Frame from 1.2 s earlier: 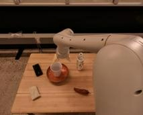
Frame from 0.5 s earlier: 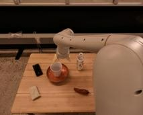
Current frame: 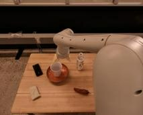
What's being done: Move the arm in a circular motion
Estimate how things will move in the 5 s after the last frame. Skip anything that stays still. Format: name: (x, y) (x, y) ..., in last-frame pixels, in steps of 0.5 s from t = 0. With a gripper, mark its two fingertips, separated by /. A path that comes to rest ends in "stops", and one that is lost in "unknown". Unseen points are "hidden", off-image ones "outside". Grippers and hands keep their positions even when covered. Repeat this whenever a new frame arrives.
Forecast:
robot's right gripper: (54, 64)/(69, 61) (54, 64)/(69, 61) (54, 64)/(69, 61) (49, 60)/(63, 56) (35, 62)/(49, 55) (24, 76)/(38, 65) (23, 93)/(40, 79) (40, 97)/(58, 86) (64, 85)/(81, 81) (76, 71)/(91, 69) (71, 58)/(85, 55)

